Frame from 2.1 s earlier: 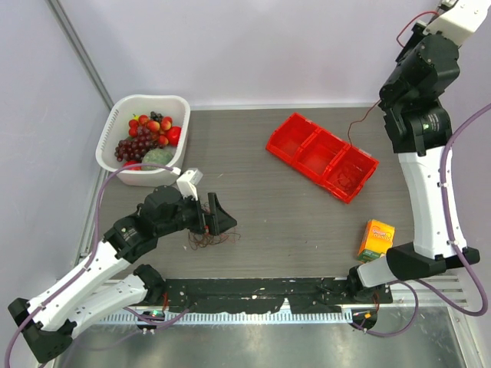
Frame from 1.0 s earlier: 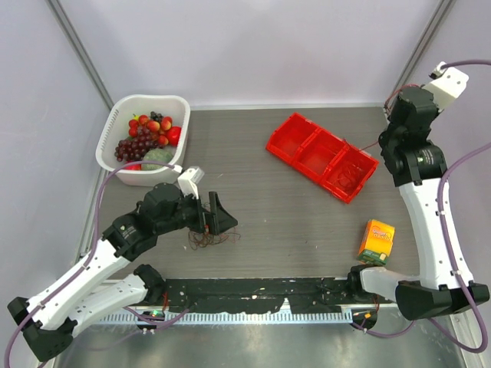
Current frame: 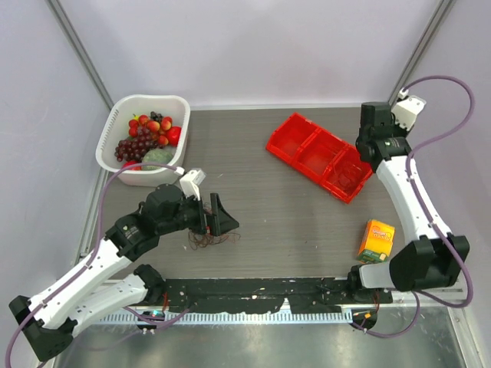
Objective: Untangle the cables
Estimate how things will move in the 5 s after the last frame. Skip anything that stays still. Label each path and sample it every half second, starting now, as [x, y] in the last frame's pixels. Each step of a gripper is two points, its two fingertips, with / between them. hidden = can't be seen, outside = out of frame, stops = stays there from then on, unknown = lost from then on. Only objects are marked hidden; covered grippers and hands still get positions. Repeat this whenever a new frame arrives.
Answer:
thin red cable: [349, 175] [344, 178] [338, 182] [341, 182] [341, 182] [343, 181] [347, 180] [349, 179] stops
robot's right gripper: [398, 142]/[398, 142] [367, 152]/[367, 152] [366, 171]/[366, 171] [360, 159]/[373, 165] [315, 158]/[326, 160] [318, 166]/[325, 168] [328, 153]/[329, 153] [353, 149]/[353, 149] [358, 168]/[358, 168] [350, 170]/[350, 170] [348, 170]/[357, 175]

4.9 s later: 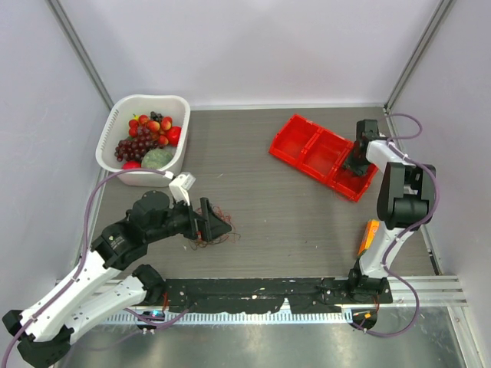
robot's left gripper: [210, 222]/[230, 227] [210, 223]/[230, 228] [211, 225]/[230, 229] [209, 225]/[229, 230] [209, 226]/[229, 231] [209, 226]/[229, 231] [206, 225]/[227, 229] [190, 222]/[216, 218] [182, 237]/[202, 228] [186, 239]/[195, 233] [184, 243]/[196, 235]
robot's right gripper: [347, 172]/[353, 175] [357, 157]/[377, 168] [334, 196]/[352, 206] [339, 190]/[348, 207] [341, 184]/[344, 197] [345, 181]/[345, 181] [345, 177]/[345, 177] [345, 163]/[360, 173] [233, 233]/[244, 227] [218, 234]/[227, 229] [218, 235]/[225, 230]

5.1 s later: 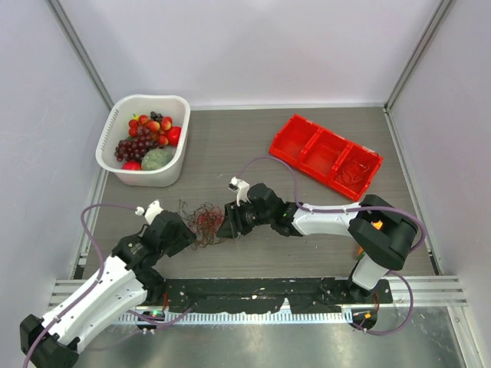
tangle of red and black cables: [207, 225] [207, 224] [207, 221] [225, 212] [234, 213] [229, 215] [226, 216] [227, 215] stops
thin brown cable: [201, 222] [201, 222] [197, 218] [189, 191] [172, 163] [136, 157] [158, 157] [206, 154] [270, 178] [295, 207] [299, 226]
thin brown cable: [206, 229] [205, 229] [206, 225] [219, 213] [228, 219] [220, 222] stops
robot's left gripper: [183, 243]/[194, 235] [185, 244]/[190, 241] [191, 227]/[191, 227] [139, 164]/[140, 164] [137, 112]/[138, 112] [87, 86]/[87, 86] [121, 90]/[121, 90] [177, 103]/[177, 103] [273, 135]/[273, 135] [296, 186]/[296, 186] [292, 219]/[306, 218]
robot's right gripper: [218, 235]/[225, 230] [216, 234]/[224, 229] [213, 215]/[216, 214] [247, 201]/[247, 201] [257, 204]/[269, 203] [241, 193]/[256, 181] [183, 208]/[195, 189] [199, 181]/[211, 174] [322, 175]/[339, 177] [330, 183]/[348, 186] [322, 196]/[343, 201]

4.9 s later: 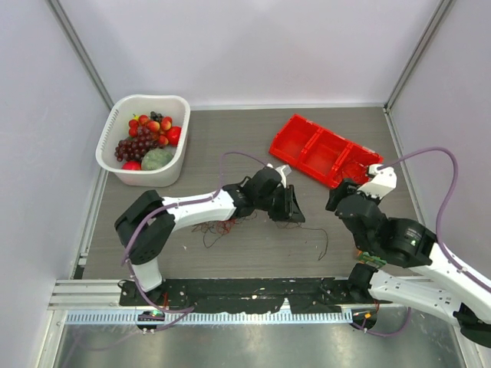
thin brown cable: [301, 226] [294, 226] [289, 228] [287, 227] [287, 224] [296, 206] [319, 147] [337, 103] [351, 79] [365, 77] [356, 87]
robot's left gripper: [297, 219]/[304, 218] [269, 223]/[286, 224] [216, 213]/[234, 218] [204, 220]/[224, 225] [201, 221]/[222, 224] [199, 221]/[220, 224] [195, 221]/[217, 225] [195, 221]/[217, 225] [197, 220]/[220, 224] stops
robot's right gripper: [330, 191]/[350, 196] [304, 204]/[327, 211] [283, 221]/[305, 222] [271, 225]/[291, 221] [282, 219]/[283, 219] [301, 173]/[301, 173] [334, 100]/[334, 100] [366, 46]/[366, 46] [379, 19]/[379, 19] outside [379, 31]/[379, 31]

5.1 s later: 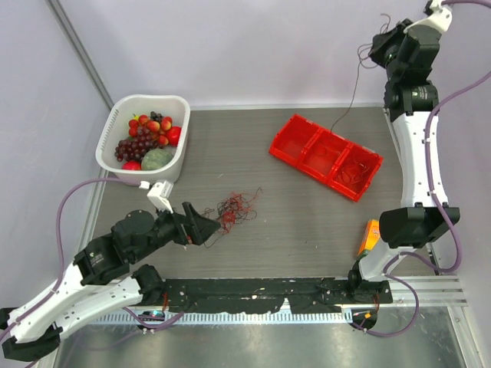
thin brown cable: [354, 88] [352, 103] [349, 111] [345, 119] [335, 143] [325, 155] [324, 158] stops
robot's left gripper: [199, 220]/[220, 222] [196, 225]/[215, 226] [202, 226]/[222, 227] [197, 227]/[216, 227] [198, 227]/[217, 227] [199, 227]/[218, 227] [198, 227]/[218, 228] [191, 232]/[214, 228] [182, 237]/[199, 224] [198, 224]/[199, 224] [186, 202]/[187, 202]
robot's right gripper: [376, 38]/[376, 38] [365, 82]/[365, 82] [335, 138]/[335, 138] [365, 75]/[365, 75] [349, 119]/[349, 119] [332, 141]/[332, 141] [325, 146]/[334, 148] [283, 161]/[296, 162] [233, 214]/[242, 212] [223, 217]/[233, 215] [233, 215]/[235, 215]

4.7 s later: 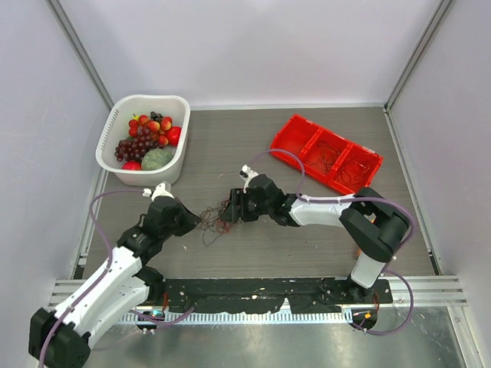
tangle of red and black cables: [219, 219] [224, 213] [226, 211] [228, 210] [235, 206] [236, 213] [240, 215] [240, 215] [240, 215] [241, 217] [241, 219]
thin brown cable: [213, 224] [214, 223] [215, 223] [216, 222] [210, 207] [200, 194] [218, 213] [226, 222] [225, 221] [235, 182] [231, 163]
robot's left gripper: [198, 218]/[198, 218] [182, 201]/[199, 191] [202, 224]/[215, 217] [212, 227]/[213, 226] [191, 200]/[192, 200] [157, 176]/[157, 176] [161, 162]/[161, 162] [175, 167]/[175, 167] [171, 167]/[171, 167] [182, 205]/[203, 200] [222, 191]/[235, 194]
robot's right gripper: [222, 218]/[234, 217] [235, 217]/[235, 217] [238, 220]/[238, 220] [238, 220]/[238, 220] [254, 213]/[254, 213] [262, 210]/[262, 210] [262, 207]/[273, 205] [226, 215]/[237, 203] [219, 220]/[219, 220] [226, 163]/[226, 163] [220, 145]/[220, 145]

